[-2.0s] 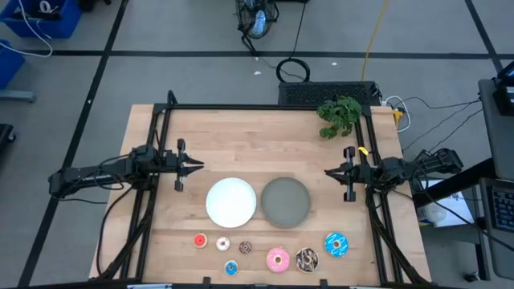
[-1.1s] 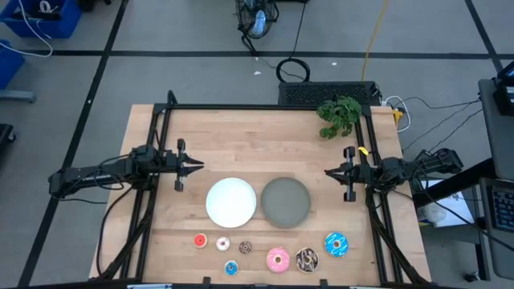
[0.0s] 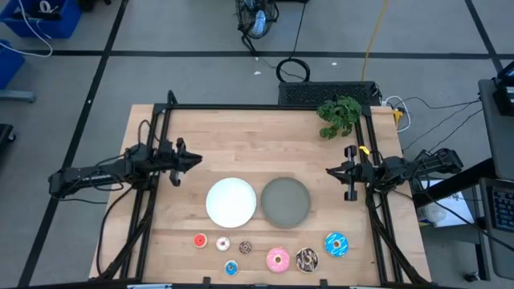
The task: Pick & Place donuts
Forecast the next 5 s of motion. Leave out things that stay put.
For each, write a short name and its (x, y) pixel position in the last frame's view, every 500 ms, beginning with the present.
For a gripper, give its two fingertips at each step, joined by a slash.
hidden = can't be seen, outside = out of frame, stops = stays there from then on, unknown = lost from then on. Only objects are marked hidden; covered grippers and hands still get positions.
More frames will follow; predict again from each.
robot's left gripper: (203, 157)/(203, 159) (205, 154)/(205, 157) (199, 199)/(200, 202) (199, 231)/(200, 242) (201, 238)/(201, 251) (202, 241)/(201, 253) (199, 239)/(199, 252) (201, 238)/(201, 250) (200, 240)/(200, 243) (201, 241)/(200, 242) (197, 230)/(197, 230)

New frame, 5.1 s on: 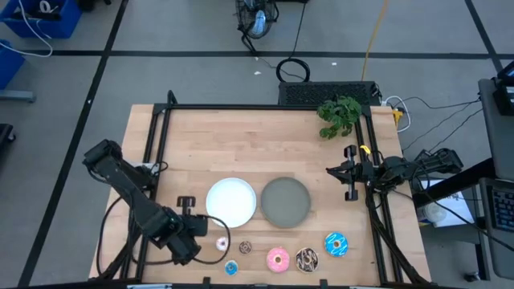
robot's left gripper: (196, 226)/(196, 226) (203, 207)/(203, 208) (217, 188)/(217, 190) (233, 176)/(233, 177) (234, 187)/(234, 187) (239, 190)/(239, 191) (238, 190)/(237, 199) (237, 186)/(234, 201) (236, 186)/(235, 203) (209, 197)/(210, 203) (209, 215)/(209, 215)

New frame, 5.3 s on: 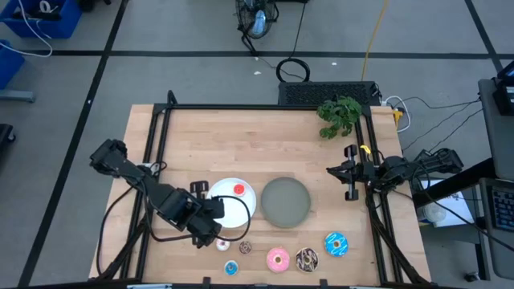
small white donut: (223, 243) (223, 243) (223, 243) hidden hidden hidden hidden hidden hidden hidden (212, 233)
robot's left gripper: (212, 210)/(212, 212) (215, 209)/(215, 211) (232, 226)/(231, 228) (229, 243)/(229, 246) (226, 243)/(225, 255) (224, 245)/(222, 257) (226, 245)/(224, 258) (225, 243)/(224, 256) (224, 242)/(223, 254) (223, 250)/(223, 251) (220, 248)/(220, 249)

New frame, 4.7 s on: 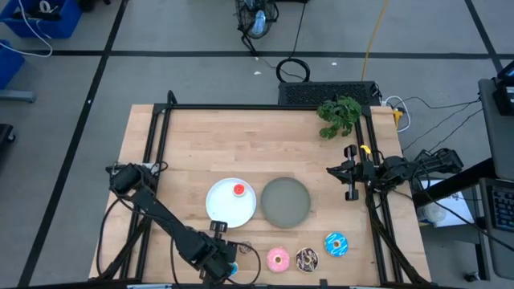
small white donut: hidden (212, 233) hidden hidden hidden hidden hidden hidden (226, 193) stops
robot's left gripper: (223, 249)/(223, 249) (212, 237)/(212, 238) (209, 230)/(209, 231) (215, 212)/(215, 213) (228, 197)/(228, 198) (225, 194)/(225, 195) (225, 192)/(225, 204) (225, 192)/(226, 205) (235, 227)/(235, 228) (246, 235)/(246, 236) (250, 253)/(250, 254)

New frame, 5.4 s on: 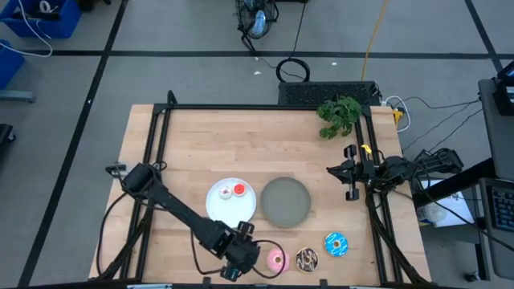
robot's left gripper: (251, 248)/(247, 260) (246, 249)/(241, 259) (247, 247)/(243, 257) (244, 253)/(243, 256) (241, 239)/(241, 240) (211, 202)/(211, 202) (223, 207)/(223, 208) (222, 209)/(222, 210) (221, 208)/(222, 215) (225, 207)/(226, 217) (238, 220)/(238, 221)

